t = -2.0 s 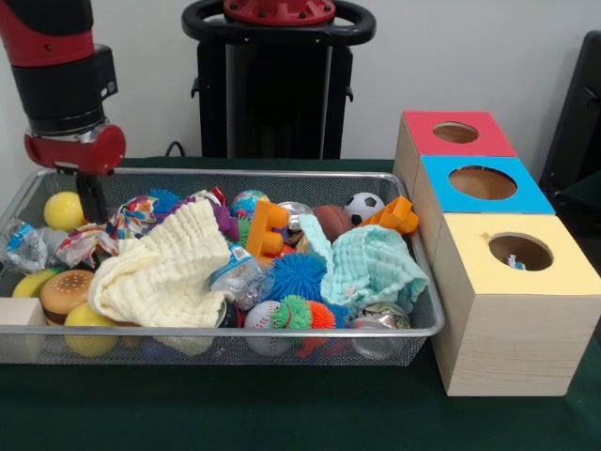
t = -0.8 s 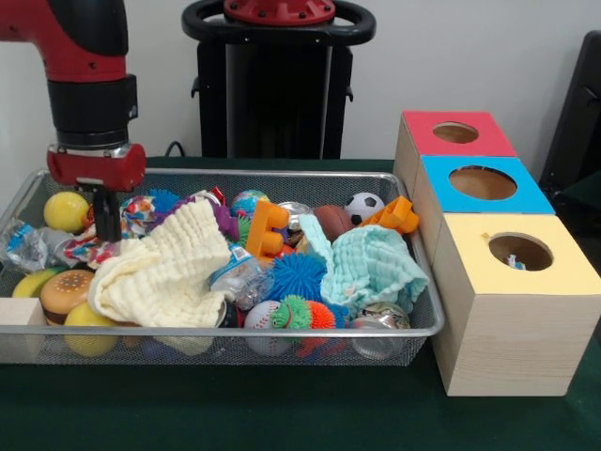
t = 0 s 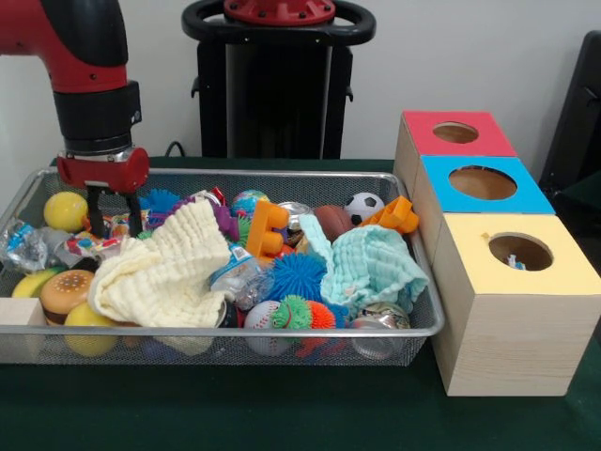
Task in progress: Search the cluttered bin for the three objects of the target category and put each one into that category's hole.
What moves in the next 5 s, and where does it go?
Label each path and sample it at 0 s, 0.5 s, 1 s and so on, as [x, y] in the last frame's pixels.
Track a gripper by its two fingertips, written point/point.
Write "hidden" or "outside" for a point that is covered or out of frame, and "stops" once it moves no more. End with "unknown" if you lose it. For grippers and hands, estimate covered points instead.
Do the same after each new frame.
crumpled multicolored wrapper: [113, 237] [115, 236] [129, 236] [130, 240] [130, 240] [130, 241] [131, 239] [126, 236] [126, 236] [124, 234] [116, 232]
black robot gripper: [98, 237]/[137, 236] [102, 235]/[141, 233] [128, 234]/[167, 230] [131, 241]/[169, 240] [135, 243]/[158, 243] [139, 244]/[154, 244] [142, 244]/[154, 245] [143, 240]/[155, 242] [146, 240]/[159, 243] [146, 239]/[159, 243] [140, 238]/[153, 241]

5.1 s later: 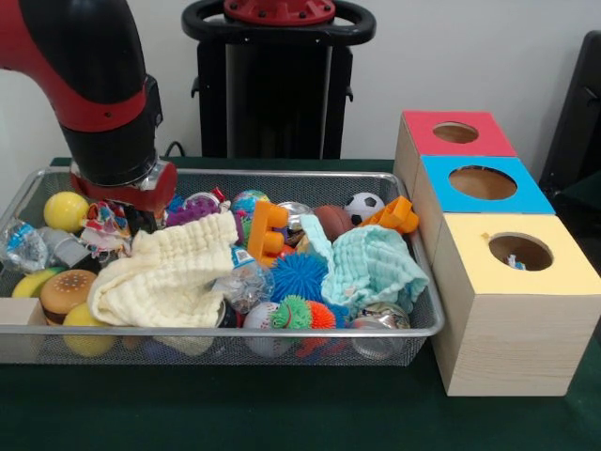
crumpled multicolored wrapper: [116, 232] [100, 235] [84, 231] [81, 224] [133, 208] [222, 198] [238, 187] [214, 180] [236, 178] [242, 189] [225, 219]
green spiky ball: [159, 253] [151, 248] [140, 245] [128, 263] [168, 258] [218, 252] [227, 243] [213, 239] [222, 237] [203, 242] [165, 257]
cream cloth: [165, 279] [166, 281] [161, 283] [155, 292] [174, 299] [198, 303] [198, 303] [193, 301] [192, 301] [179, 299] [161, 295]
purple spiky toy: [202, 225] [202, 224] [199, 231] hidden [120, 255] [125, 256] [125, 256] [125, 256] [125, 256] [122, 256] [115, 255]
black robot gripper: [139, 238]/[152, 241] [124, 236]/[141, 243] [107, 233]/[125, 241] [104, 229]/[124, 237] [154, 215]/[174, 224] [234, 214]/[252, 221] [248, 205]/[265, 213] [225, 199]/[241, 207] [245, 197]/[265, 205] [266, 189]/[310, 211] [298, 195]/[341, 216]

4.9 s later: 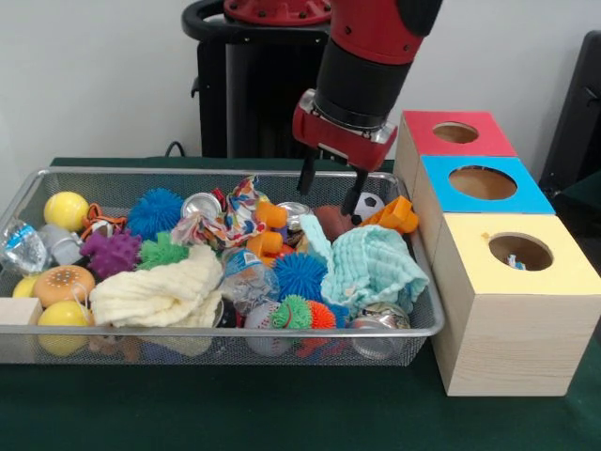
crumpled multicolored wrapper: [225, 219] [225, 219] [208, 209] [215, 214] [216, 216] [208, 217] [212, 215] [222, 209] [221, 210] [201, 219] [175, 223]
black robot gripper: [302, 194]/[347, 214] [256, 212]/[296, 234] [146, 202]/[172, 225] [173, 203]/[205, 222] [189, 206]/[217, 220] [186, 208]/[200, 214] [196, 208]/[206, 212] [211, 203]/[222, 207] [208, 201]/[220, 206] [183, 204]/[195, 210] [157, 205]/[169, 212]

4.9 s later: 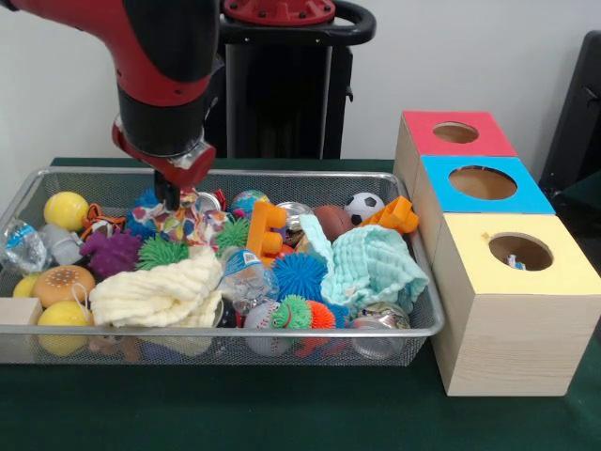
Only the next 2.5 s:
crumpled multicolored wrapper: [180, 221] [153, 232] [81, 287] [89, 290] stops
black robot gripper: [161, 202]/[173, 210] [141, 215]/[154, 224] [25, 311]/[41, 317] [27, 338]/[44, 340] [13, 356]/[30, 357] [6, 365]/[23, 365]

